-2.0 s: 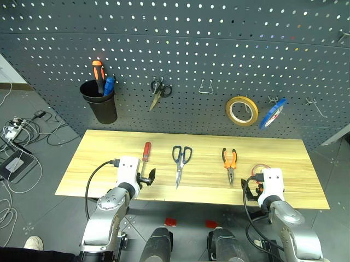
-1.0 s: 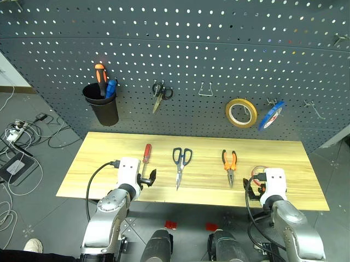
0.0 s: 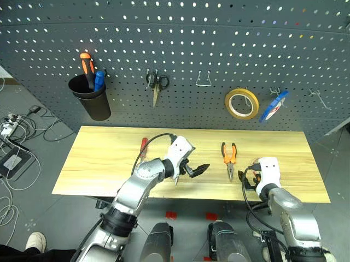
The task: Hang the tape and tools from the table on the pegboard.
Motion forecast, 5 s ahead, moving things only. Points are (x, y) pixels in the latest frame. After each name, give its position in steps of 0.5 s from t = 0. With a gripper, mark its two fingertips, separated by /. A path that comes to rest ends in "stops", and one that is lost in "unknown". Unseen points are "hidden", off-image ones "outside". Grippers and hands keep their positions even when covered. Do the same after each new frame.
red tape roll: (262, 168) (262, 160) (263, 159) (263, 159) (259, 158) (285, 131) (309, 115) (319, 108) (318, 107) (316, 107) (312, 104)
orange-handled pliers: (229, 159) (228, 152) (228, 149) (228, 148) (227, 150) (229, 157) stops
blue-handled scissors: (179, 159) (176, 153) (174, 150) (174, 149) (174, 151) (178, 158) stops
red-handled screwdriver: (142, 156) (137, 150) (135, 147) (134, 147) (135, 148) (140, 153) (142, 155) stops
left gripper: (186, 146)/(210, 164) (218, 148)/(228, 172) (223, 148)/(230, 172) (221, 146)/(227, 170) (208, 142)/(219, 164) (221, 126)/(236, 147) (242, 118)/(259, 139) (248, 115)/(264, 138) (245, 118)/(260, 141) (238, 124)/(253, 146) (219, 139)/(231, 160)
right gripper: (238, 171)/(267, 170) (243, 161)/(270, 163) (246, 160)/(266, 161) (250, 161)/(259, 162) (247, 160)/(251, 159) (267, 132)/(271, 132) (289, 114)/(292, 114) (298, 107)/(302, 107) (294, 111)/(307, 113) (285, 121)/(312, 125) (265, 145)/(296, 148)

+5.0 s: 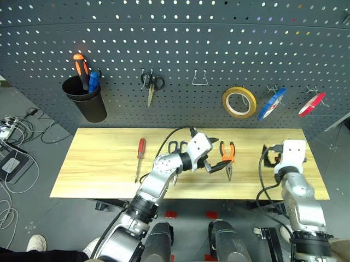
red tape roll: (312, 104) (312, 106) (315, 105) (324, 100) (328, 98) (329, 96) (330, 94) (333, 94) (337, 97) (335, 97) (333, 103)
orange-handled pliers: (228, 158) (227, 158) (229, 157) (230, 153) (230, 152) (230, 150) (231, 150) (232, 146) (244, 156) (242, 164) (237, 153)
blue-handled scissors: (177, 160) (177, 160) (177, 158) (178, 154) (178, 151) (177, 150) (177, 149) (178, 148) (180, 148) (179, 148) (181, 151)
red-handled screwdriver: (140, 156) (140, 156) (140, 154) (139, 150) (138, 147) (137, 146) (137, 145) (137, 144) (140, 144) (139, 144) (142, 146)
left gripper: (219, 139)/(231, 160) (191, 156)/(203, 175) (187, 159)/(201, 177) (176, 154)/(190, 171) (174, 156)/(189, 172) (173, 151)/(188, 168) (171, 151)/(186, 168) (172, 150)/(186, 166) (177, 151)/(192, 168) (182, 151)/(196, 168) (183, 145)/(200, 164)
right gripper: (265, 145)/(296, 148) (228, 161)/(258, 160) (223, 153)/(250, 153) (218, 151)/(245, 151) (220, 145)/(245, 146) (227, 151)/(240, 151) (227, 151)/(237, 151) (229, 146)/(237, 146) (241, 159)/(247, 153) (240, 166)/(244, 160) (233, 159)/(240, 153)

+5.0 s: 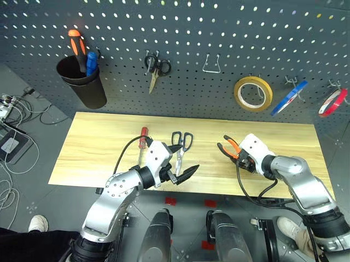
red tape roll: (333, 103) (318, 114) (313, 117) (313, 117) (313, 116) (314, 116) (314, 116) (314, 115) (320, 107) (329, 99) (329, 97)
orange-handled pliers: (237, 153) (219, 134) (213, 83) (215, 56) (214, 55) (212, 80) (215, 83) (214, 83) (215, 73) (217, 60) (217, 58)
blue-handled scissors: (181, 151) (181, 160) (181, 164) (181, 164) (180, 163) (181, 163) (181, 163) (181, 163) (180, 157) (178, 151) (178, 149)
red-handled screwdriver: (142, 146) (144, 156) (144, 159) (144, 159) (144, 159) (144, 159) (144, 159) (144, 159) (143, 152) (139, 146) (139, 145)
left gripper: (183, 145)/(200, 164) (172, 135)/(191, 150) (170, 122)/(192, 134) (170, 104)/(193, 112) (174, 100)/(197, 108) (173, 102)/(196, 111) (174, 102)/(196, 111) (162, 127)/(190, 133) (153, 151)/(182, 157) (159, 157)/(183, 163) (166, 157)/(180, 161)
right gripper: (233, 159)/(240, 153) (211, 138)/(225, 130) (203, 86)/(221, 81) (204, 59)/(224, 55) (202, 58)/(222, 54) (200, 70)/(223, 63) (203, 76)/(232, 70) (214, 111)/(242, 102) (199, 159)/(212, 138) (194, 171)/(205, 148) (193, 170)/(203, 146)

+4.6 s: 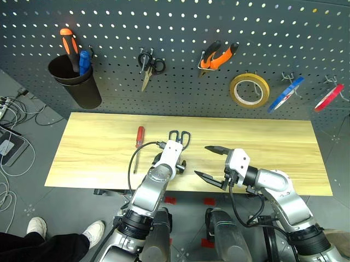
red tape roll: (329, 98) (329, 97) (329, 97) (326, 102) (322, 107) (321, 110) (321, 110) (320, 111) (320, 112) (319, 112) (323, 106)
orange-handled pliers: (217, 58) (217, 58) (217, 57) (217, 64) (217, 71) (218, 74) (218, 74) (218, 75) (217, 76) (217, 76) (217, 69)
blue-handled scissors: (178, 150) (178, 149) (177, 148) (174, 131) (171, 113) (162, 102) (157, 98) (155, 102) (159, 96) (163, 90) (160, 83)
red-handled screwdriver: (139, 145) (139, 145) (138, 145) (140, 148) (142, 151) (143, 152) (143, 153) (144, 153) (144, 154) (144, 154) (142, 150)
left gripper: (160, 156)/(183, 162) (167, 157)/(179, 160) (172, 158)/(175, 159) (166, 144)/(169, 145) (160, 129)/(164, 130) (150, 121)/(154, 122) (146, 119)/(149, 120) (145, 121)/(149, 122) (135, 125)/(149, 130) (125, 130)/(150, 138) (116, 141)/(145, 144)
right gripper: (194, 171)/(204, 147) (192, 169)/(203, 146) (191, 167)/(202, 144) (196, 155)/(210, 134) (200, 144)/(218, 123) (202, 137)/(221, 117) (202, 134)/(221, 114) (202, 134)/(221, 114) (201, 137)/(220, 117) (200, 141)/(218, 120) (186, 152)/(201, 131)

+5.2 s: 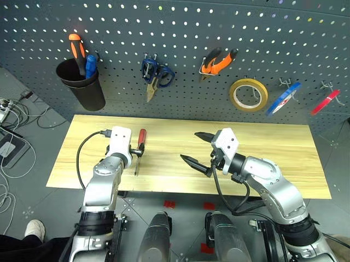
red tape roll: (325, 102) (335, 96) (335, 94) (334, 100) (332, 105) (330, 111) (330, 113) (328, 113) (326, 112) stops
orange-handled pliers: (217, 64) (221, 51) (220, 50) (222, 56) (224, 62) (226, 69) (227, 71) (226, 71) (224, 71) stops
blue-handled scissors: (156, 78) (151, 67) (153, 67) (158, 72) (164, 78) (166, 83) (168, 83) (168, 84) stops
red-handled screwdriver: (140, 148) (138, 141) (137, 141) (131, 121) (126, 102) (112, 69) (96, 29) (89, 20) (88, 30) (87, 36) (93, 51)
left gripper: (116, 141)/(143, 144) (121, 142)/(145, 145) (132, 143)/(139, 144) (127, 122)/(134, 123) (123, 101)/(129, 103) (109, 67)/(115, 68) (93, 24)/(99, 24) (85, 12)/(92, 12) (84, 20)/(91, 21) (82, 27)/(90, 27) (71, 23)/(99, 31)
right gripper: (180, 154)/(194, 134) (178, 154)/(192, 134) (179, 152)/(193, 133) (182, 142)/(198, 123) (186, 132)/(203, 113) (186, 119)/(205, 99) (183, 104)/(204, 85) (181, 100)/(203, 82) (180, 103)/(201, 85) (178, 96)/(200, 78) (178, 94)/(200, 77)

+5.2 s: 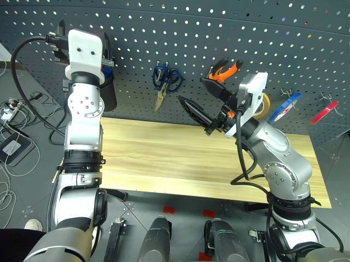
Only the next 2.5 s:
red-handled screwdriver: (97, 60) (97, 60) hidden hidden (102, 78) (103, 78)
left gripper: (63, 20)/(106, 32) (65, 21)/(106, 33) (73, 0)/(119, 16) (115, 31)/(154, 51) (122, 70)/(159, 82) (128, 115)/(162, 119)
right gripper: (178, 96)/(200, 78) (180, 98)/(202, 80) (183, 102)/(206, 84) (190, 110)/(213, 90) (205, 121)/(228, 106) (221, 134)/(245, 124)

